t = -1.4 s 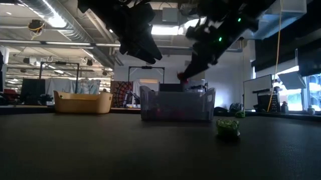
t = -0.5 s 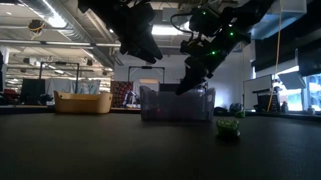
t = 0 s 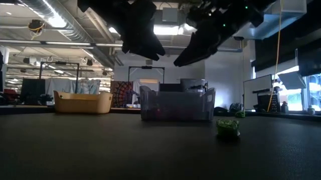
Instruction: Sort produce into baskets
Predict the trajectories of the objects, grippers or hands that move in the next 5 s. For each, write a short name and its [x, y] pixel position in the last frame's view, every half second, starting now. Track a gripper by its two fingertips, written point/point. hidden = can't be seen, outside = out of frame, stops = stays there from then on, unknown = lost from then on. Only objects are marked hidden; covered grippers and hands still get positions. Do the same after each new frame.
left gripper: [157, 60]/[164, 55] [119, 61]/[120, 56] [80, 62]/[76, 58] [41, 62]/[32, 60] [2, 79]/[0, 76] [0, 93]/[0, 90] outside outside outside outside [22, 108]/[18, 106]
right gripper: [179, 66]/[174, 64] [178, 67]/[175, 64] [178, 68]/[175, 65] [178, 69]/[176, 66] [178, 69]/[176, 66] [179, 69]/[176, 66] [179, 69]/[176, 66] [179, 71]/[176, 68] [179, 73]/[176, 70] [183, 71]/[180, 68] [189, 59]/[186, 53]

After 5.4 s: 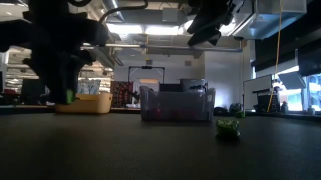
green vegetable: [67, 96] [112, 76] [137, 18] hidden hidden hidden hidden hidden hidden hidden hidden
left gripper: [64, 104]/[72, 102] [115, 84]/[121, 78] [135, 23]/[142, 20] outside outside outside outside [172, 1]/[169, 0] stops
right gripper: [189, 45]/[188, 32] [198, 55]/[203, 40] [199, 31]/[198, 25] outside outside outside outside outside outside outside outside

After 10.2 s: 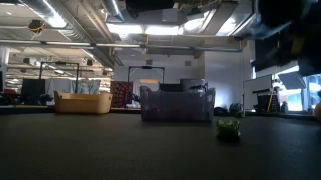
left gripper: [173, 7]/[174, 3] [173, 7]/[174, 3] [171, 12]/[172, 6] [169, 13]/[172, 8] [169, 13]/[172, 8] [169, 13]/[172, 8] [169, 13]/[172, 8] [169, 13]/[172, 8] [169, 11]/[171, 6] [169, 9]/[171, 3] [168, 22]/[170, 10]
right gripper: outside outside outside outside outside outside outside outside outside [306, 64]/[290, 56] [303, 76]/[290, 66]

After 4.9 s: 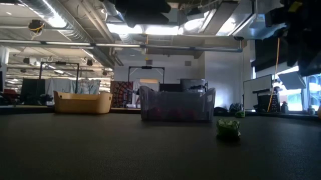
yellow-orange fruit: [320, 112] [320, 112] [320, 112] [320, 112] [320, 112] [320, 112] [320, 112] [319, 113] [289, 87] [210, 36] [198, 28]
left gripper: [168, 22]/[170, 10] [168, 22]/[170, 10] [167, 24]/[169, 11] [166, 24]/[169, 12] [167, 24]/[169, 12] [167, 24]/[169, 12] [166, 24]/[169, 12] [166, 25]/[169, 12] [165, 17]/[164, 2] [165, 15]/[167, 10] [168, 15]/[169, 8]
right gripper: [303, 76]/[290, 66] [302, 76]/[286, 66] [303, 76]/[286, 66] [304, 76]/[288, 68] [313, 82]/[297, 78] [320, 96]/[318, 97] [320, 104]/[318, 104] [320, 112]/[320, 109] [303, 92]/[287, 80] [214, 32]/[211, 24] [201, 25]/[199, 17]

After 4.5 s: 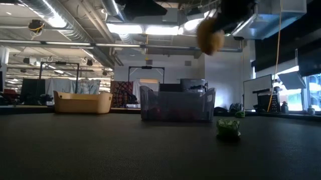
yellow-orange fruit: [210, 36] [198, 28] [185, 19] [174, 12] [163, 15] [126, 30] [94, 56] [81, 70] [74, 85] hidden hidden
left gripper: [165, 15]/[167, 10] [168, 15]/[169, 8] [171, 15]/[172, 6] [172, 15]/[173, 4] [160, 17]/[162, 6] [122, 30]/[126, 24] [87, 55]/[96, 55] [73, 66]/[84, 71] [69, 81]/[78, 88] [68, 81]/[77, 91] [80, 74]/[90, 79]
right gripper: [214, 32]/[211, 24] [201, 25]/[199, 17] [189, 17]/[186, 10] [183, 13]/[181, 7] [203, 29]/[205, 21] [232, 62]/[235, 41] [252, 98]/[252, 72] [258, 115]/[261, 89] [253, 115]/[258, 98] [250, 115]/[257, 100] [249, 114]/[255, 102]

